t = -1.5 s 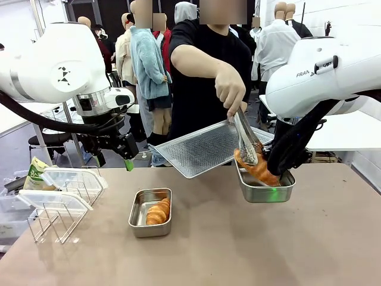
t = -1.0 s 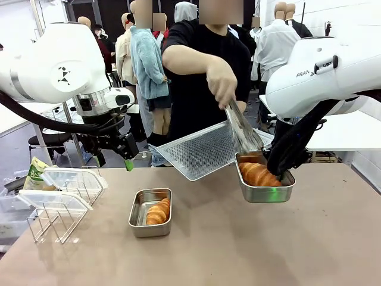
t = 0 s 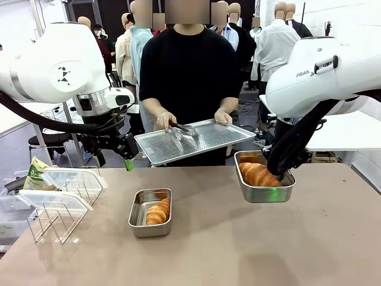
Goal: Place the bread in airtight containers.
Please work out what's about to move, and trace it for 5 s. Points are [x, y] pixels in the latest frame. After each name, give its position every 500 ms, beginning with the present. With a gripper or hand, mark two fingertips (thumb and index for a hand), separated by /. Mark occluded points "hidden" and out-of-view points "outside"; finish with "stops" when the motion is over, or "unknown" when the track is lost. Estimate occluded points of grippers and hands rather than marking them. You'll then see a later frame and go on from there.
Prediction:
stainless steel container: [264, 178] [265, 179] [266, 180] [267, 184] [268, 199] [267, 206] [264, 208] stops
golden croissant: [259, 175] [260, 177] [260, 179] [261, 183] [264, 199] [263, 206] [261, 208] stops
robot's right gripper: [279, 178]/[278, 178] [279, 178]/[278, 178] [279, 178]/[278, 178] [281, 184]/[280, 184] [281, 198]/[280, 198] [280, 207]/[278, 207] [277, 210]/[275, 209] [282, 204]/[268, 203] [289, 200]/[263, 198] stops

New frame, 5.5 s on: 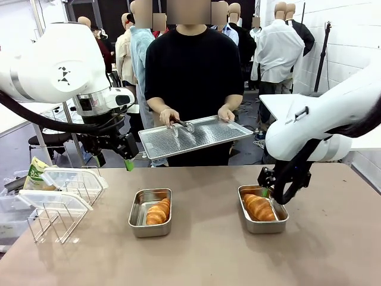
perforated metal tray: [193, 136] [197, 136] [232, 127] [267, 119] [301, 110] [319, 126] [321, 129] stops
metal tongs: [180, 125] [183, 125] [217, 121] [255, 116] [294, 110] [307, 125] stops
hand on the left: [179, 120]/[169, 127] [181, 119]/[171, 127] [204, 115]/[199, 122] [244, 114]/[240, 120] [285, 112]/[281, 117] [296, 125]/[293, 130] [298, 127]/[293, 132] [242, 141]/[234, 149] [169, 161]/[161, 166] [153, 164]/[148, 168] [149, 165]/[145, 168]
hand on the right: [228, 120]/[221, 121] [230, 119]/[224, 120] [247, 110]/[239, 112] [263, 106]/[256, 108] [279, 101]/[272, 105] [295, 113]/[286, 117] [295, 117]/[294, 115] [265, 128]/[267, 129] [229, 160]/[231, 165] [232, 162]/[235, 166] [227, 162]/[230, 165]
robot's left gripper: [130, 169]/[104, 165] [130, 169]/[104, 165] [130, 169]/[104, 165] [130, 169]/[104, 165] [112, 166]/[89, 155] [60, 163]/[58, 142] [41, 172]/[55, 150] [28, 195]/[51, 174] [28, 198]/[52, 178] stops
robot's right gripper: [291, 196]/[265, 195] [308, 157]/[283, 160] [314, 154]/[294, 158] stops

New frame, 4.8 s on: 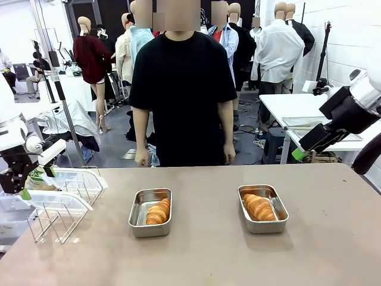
clear plastic lid: [55, 202] [55, 202] [55, 202] [55, 202] [55, 202] [56, 201] [57, 200] [57, 197] [54, 183] [51, 169] [72, 143]
hand on the left: [147, 164]/[142, 168] [152, 165]/[148, 169] [155, 165]/[150, 169] [157, 166]/[152, 169] [159, 166]/[154, 170] stops
hand on the right: [226, 161]/[228, 165] [229, 162]/[233, 165] [230, 163]/[233, 166] stops
robot's left gripper: [27, 198]/[51, 178] [27, 198]/[51, 178] [29, 201]/[53, 181] [41, 206]/[62, 185] [45, 208]/[65, 187] [46, 207]/[64, 188] [51, 202]/[61, 193] [55, 198]/[57, 196] [53, 196]/[55, 195] [41, 173]/[42, 172] [54, 136]/[55, 134]

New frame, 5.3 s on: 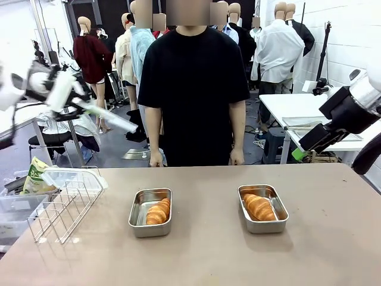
clear plastic lid: [106, 116] [165, 113] [165, 112] [167, 114] stops
hand on the left: [162, 166]/[157, 170] [163, 166]/[158, 170] [163, 166]/[158, 170] [164, 166]/[159, 170] [165, 136]/[162, 142] [157, 99]/[153, 107] [149, 99]/[147, 108] [151, 100]/[149, 109] [156, 100]/[152, 110] stops
hand on the right: [232, 164]/[236, 167] [232, 164]/[236, 167] [232, 164]/[236, 167] [232, 164]/[236, 167] [214, 144]/[215, 151] [186, 117]/[185, 128] stops
robot's left gripper: [99, 113]/[100, 111] [156, 110]/[157, 108] [157, 109]/[158, 107] [160, 111]/[161, 109] [160, 111]/[161, 109] [160, 111]/[161, 109] [160, 111]/[161, 109] [159, 111]/[160, 109] [159, 111]/[161, 108] [156, 116]/[164, 99] [153, 119]/[167, 93]

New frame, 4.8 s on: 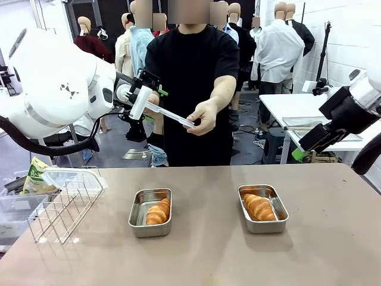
clear plastic lid: [168, 114] [169, 113] [170, 112] [167, 128] [157, 169] [151, 201] [151, 208] stops
hand on the left: [158, 101]/[153, 112] [158, 101]/[154, 112] [158, 100]/[155, 112] [153, 118]/[149, 130] [139, 165]/[130, 174] [134, 197]/[123, 206] [136, 202]/[126, 209] [135, 201]/[129, 208] [146, 176]/[146, 190] [145, 170]/[149, 184] [167, 145]/[175, 154]
hand on the right: [188, 118]/[186, 129] [189, 118]/[186, 128] [191, 117]/[186, 126] [189, 130]/[185, 139] [178, 165]/[182, 178] [171, 194]/[180, 207] [170, 199]/[177, 211] [169, 202]/[175, 213] [144, 213]/[149, 231] [141, 204]/[145, 224] [210, 139]/[214, 146]
robot's left gripper: [154, 119]/[166, 95] [153, 119]/[166, 92] [154, 119]/[167, 93] [154, 119]/[167, 93] [154, 119]/[167, 93] [150, 123]/[164, 97] [93, 145]/[110, 121] [46, 155]/[71, 136] [51, 171]/[76, 156] stops

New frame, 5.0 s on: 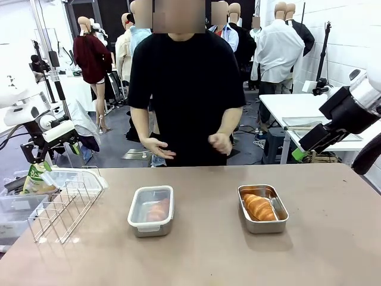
clear plastic lid: [74, 180] [74, 180] [74, 180] [74, 180] [74, 180] [75, 180] [75, 179] [76, 179] [75, 174] [73, 163] [71, 152]
hand on the left: [167, 145]/[175, 154] [148, 165]/[143, 169] [158, 165]/[154, 169] [163, 165]/[158, 169] stops
hand on the right: [210, 139]/[214, 146] [224, 155]/[226, 158] [228, 163]/[232, 166] [230, 163]/[234, 166] [232, 163]/[235, 166] stops
robot's left gripper: [50, 170]/[76, 155] [50, 170]/[76, 155] [50, 170]/[76, 155] [52, 172]/[76, 157] [60, 176]/[79, 159] [63, 179]/[80, 162] [67, 180]/[80, 166] [71, 177]/[77, 170] [73, 175]/[75, 173] [71, 171]/[73, 169] [62, 150]/[64, 148]

